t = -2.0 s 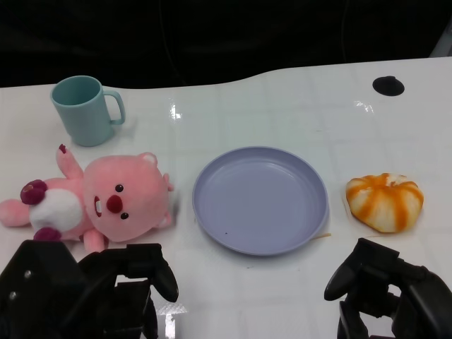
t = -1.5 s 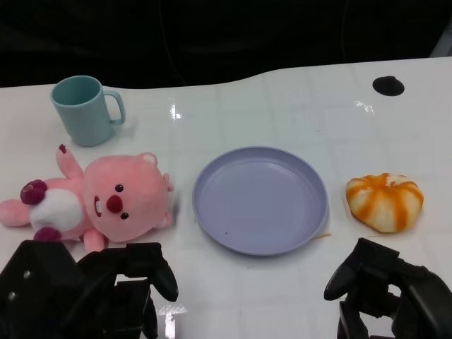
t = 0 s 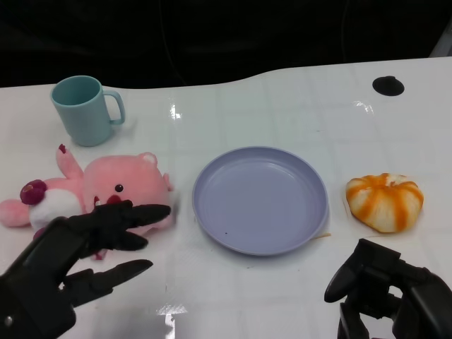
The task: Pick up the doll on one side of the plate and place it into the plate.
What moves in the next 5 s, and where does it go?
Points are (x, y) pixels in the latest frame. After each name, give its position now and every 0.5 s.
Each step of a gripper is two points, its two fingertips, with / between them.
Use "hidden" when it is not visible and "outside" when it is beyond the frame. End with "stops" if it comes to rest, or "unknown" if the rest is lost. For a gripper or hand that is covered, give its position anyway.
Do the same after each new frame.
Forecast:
pink plush doll: (96, 201) (96, 201) (96, 201) (96, 201) (95, 196) (94, 191) (95, 188) (104, 195) (112, 194) (122, 179) (148, 157)
left gripper: (151, 263)/(169, 210) (125, 250)/(137, 185) (99, 236)/(105, 161) (75, 227)/(77, 145) (69, 223)/(74, 158) (65, 216)/(73, 168) (65, 211)/(74, 178) (80, 215)/(84, 183) (91, 212)/(92, 178) (100, 197)/(99, 161) (123, 175)/(123, 136)
right gripper: (347, 338)/(327, 300) (347, 338)/(327, 300) (347, 338)/(327, 300) (347, 338)/(328, 299) (348, 338)/(328, 299) (348, 338)/(328, 300) (349, 338)/(330, 301) (354, 338)/(336, 300) (354, 338)/(336, 300) (353, 338)/(335, 302) (352, 338)/(333, 303)

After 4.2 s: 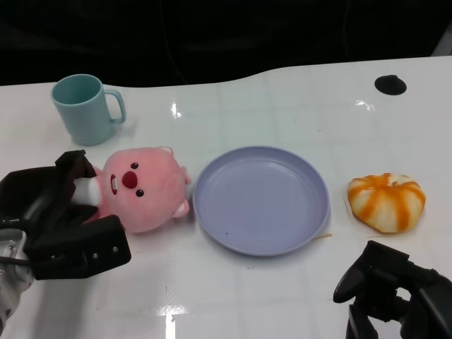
pink plush doll: (116, 192) (127, 168) (170, 148) (215, 160) (253, 169) (267, 182) (264, 186) stops
left gripper: (96, 210)/(95, 175) (104, 186)/(103, 148) (144, 167)/(145, 126) (184, 172)/(191, 135) (220, 179)/(231, 145) (233, 184)/(251, 139) (221, 185)/(252, 128) (212, 189)/(241, 137) (205, 199)/(224, 158) (182, 271)/(192, 215) (173, 319)/(182, 252)
right gripper: (354, 338)/(336, 301) (353, 338)/(334, 303) (350, 338)/(331, 303) (348, 338)/(328, 304) stops

